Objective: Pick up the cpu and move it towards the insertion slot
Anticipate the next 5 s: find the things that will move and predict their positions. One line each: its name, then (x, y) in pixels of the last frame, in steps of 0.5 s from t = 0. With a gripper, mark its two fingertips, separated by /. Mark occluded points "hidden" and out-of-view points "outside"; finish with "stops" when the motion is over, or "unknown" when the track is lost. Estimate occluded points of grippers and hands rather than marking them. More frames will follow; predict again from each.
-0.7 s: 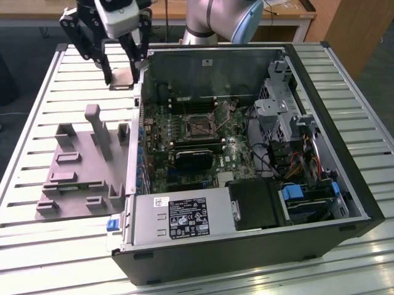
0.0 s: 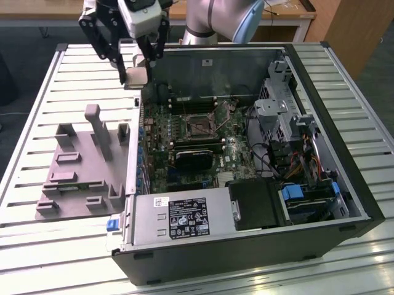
square silver CPU: (136, 77) (152, 77) (167, 76) (178, 76) (187, 75) (195, 74) (204, 73) (210, 72) (210, 70) (209, 67) (208, 65)
robot gripper: (122, 83)/(150, 81) (139, 82)/(166, 81) (154, 82)/(180, 81) (165, 82)/(192, 81) (174, 81)/(200, 80) (183, 80)/(209, 79) (192, 79)/(217, 78) (199, 78)/(223, 77) (197, 76)/(222, 75) (197, 73)/(221, 72) (196, 70)/(220, 69)

